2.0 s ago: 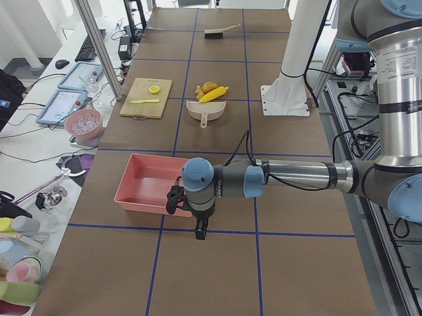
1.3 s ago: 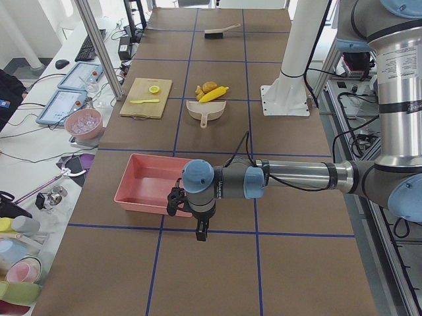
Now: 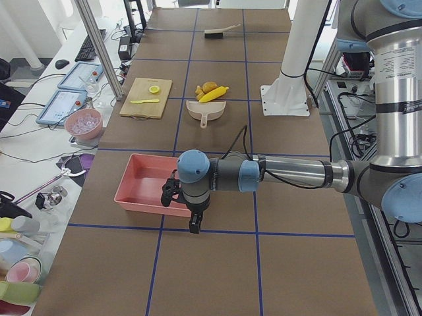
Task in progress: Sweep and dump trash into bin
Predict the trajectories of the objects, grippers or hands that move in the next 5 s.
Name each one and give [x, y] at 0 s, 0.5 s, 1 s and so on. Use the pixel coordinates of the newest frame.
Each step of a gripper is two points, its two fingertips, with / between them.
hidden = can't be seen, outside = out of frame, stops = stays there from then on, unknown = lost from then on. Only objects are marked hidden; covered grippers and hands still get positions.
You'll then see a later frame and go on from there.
robot's left gripper: [198, 229]/[203, 205] [181, 206]/[190, 186] [163, 158]/[177, 144] [165, 122]/[181, 113] [171, 110]/[188, 104] [174, 106]/[191, 100] [177, 99]/[195, 96] [179, 98]/[197, 96] [189, 104]/[206, 103] [194, 110]/[211, 110] [197, 114]/[213, 114]
robot's right gripper: [218, 5]/outside [218, 5]/outside [222, 7]/[222, 2] [223, 8]/[222, 3] [225, 12]/[225, 7] [231, 17]/[232, 12] [233, 25]/[233, 19] [235, 28]/[235, 22] [236, 30]/[235, 25] [235, 30]/[235, 28] [235, 31]/[235, 29]

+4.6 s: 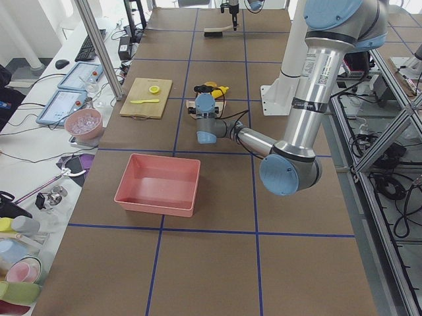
beige hand brush with black bristles: [218, 31] [219, 40] [220, 48] [221, 57] [222, 66] [222, 75] [222, 83] [221, 87] [221, 91] [215, 87] [206, 78]
brown potato: [210, 87] [210, 87] [210, 87] [210, 87] [210, 88] [210, 90] [210, 92] [206, 97] [203, 103] stops
robot's right gripper: [235, 30]/[235, 29] [235, 31]/[235, 29] [238, 41]/[238, 39] [241, 54]/[241, 52] [242, 65]/[242, 63] [243, 74]/[243, 72] [243, 80]/[243, 78] [242, 86]/[242, 83] [241, 90]/[241, 88] [241, 91]/[241, 89] [234, 79]/[234, 77]

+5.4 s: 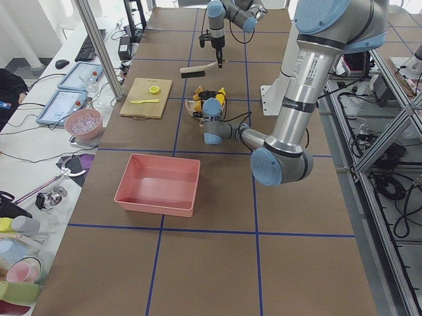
beige hand brush with black bristles: [198, 70] [197, 75] [198, 81] [202, 86] [206, 92] [205, 87] [200, 73] [197, 59] [198, 43] [202, 34] [210, 31]
yellow corn cob: [220, 99] [220, 98] [220, 98] [220, 99] [220, 100] [219, 100] [219, 98] [218, 97] [217, 96] [217, 95] [218, 90]
tan ginger root: [198, 93] [198, 93] [197, 94] [196, 99] [195, 104] [194, 106] [194, 107] [194, 107] [193, 107] [193, 106] [194, 102]
robot's right gripper: [221, 68]/[221, 65] [216, 69]/[215, 66] [220, 77]/[219, 74] [226, 84]/[225, 81] [230, 88]/[230, 86] [232, 88]/[231, 86] [227, 75]/[227, 72] [216, 52]/[216, 50] [217, 37]/[217, 34] [223, 31]/[223, 28] [229, 28]/[229, 26]

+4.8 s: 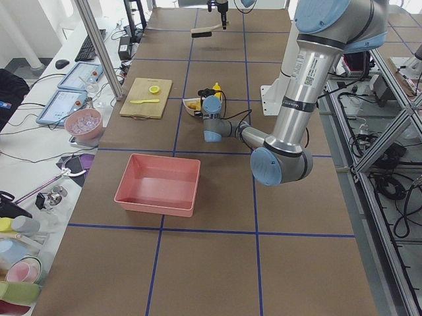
beige hand brush with black bristles: [206, 31] [213, 30] [216, 31] [217, 32] [218, 33] stops
beige dustpan: [202, 107] [204, 100] [197, 99] [189, 98] [179, 98] [167, 100] [153, 105] [151, 117] [157, 134] [159, 138] [158, 134]
yellow corn cob: [217, 93] [219, 87] [211, 84] [202, 82] [190, 82] [176, 84] [157, 89] [145, 114] [140, 155] [138, 173] [137, 177]
brown potato: [203, 105] [204, 99] [199, 98] [192, 97] [183, 98] [173, 100] [161, 108] [160, 123] [165, 144] [167, 162] [167, 179]
tan ginger root: [193, 105] [194, 99] [189, 98] [182, 97] [172, 98] [161, 101] [149, 109] [146, 126] [151, 150] [152, 168] [150, 182]
robot's left gripper: [203, 114]/[208, 114] [203, 108]/[209, 108] [199, 104]/[205, 104] [192, 104]/[197, 104] [193, 106]/[198, 103] [179, 108]/[184, 105] [167, 111]/[171, 107] [174, 126]/[175, 119] [181, 132]/[178, 125] [181, 129]/[176, 125] [181, 127]/[176, 122]
robot's right gripper: [225, 29]/[225, 26] [232, 28]/[232, 26] [235, 30]/[234, 28] [235, 30]/[235, 28] [236, 30]/[235, 29] [236, 30]/[235, 29] [236, 30]/[235, 25] [233, 25]/[232, 21] [223, 11]/[221, 6] [219, 2]/outside [219, 0]/outside

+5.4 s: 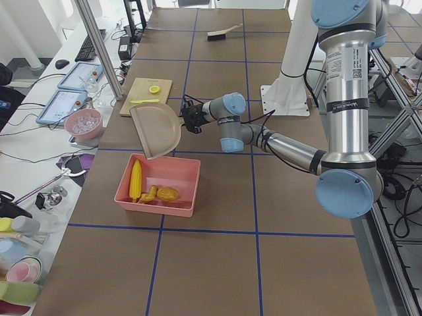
beige dustpan: [157, 130] [163, 115] [168, 100] [177, 96] [188, 101] [199, 107] [203, 107] [206, 107] [210, 107] stops
robot's left gripper: [181, 124]/[179, 117] [185, 119]/[186, 112] [184, 111]/[189, 107] [182, 107]/[188, 106] [192, 112]/[198, 112] [199, 115]/[205, 115] [206, 117]/[211, 117] [208, 116]/[214, 116] [208, 115]/[214, 115] [208, 115]/[213, 116] [205, 117]/[215, 117]

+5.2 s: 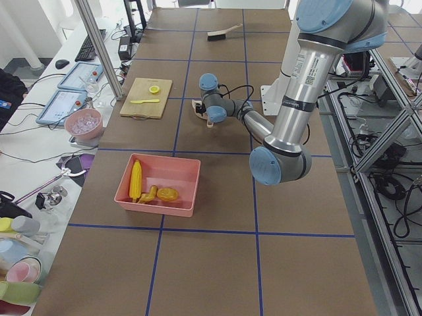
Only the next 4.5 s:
robot's left gripper: [203, 115]/[217, 116] [194, 113]/[211, 114] [172, 129]/[191, 129] [154, 166]/[175, 159] [167, 199]/[183, 181] [182, 227]/[191, 204] [200, 239]/[206, 214] [203, 242]/[208, 217] [202, 242]/[207, 217] [200, 240]/[205, 215]

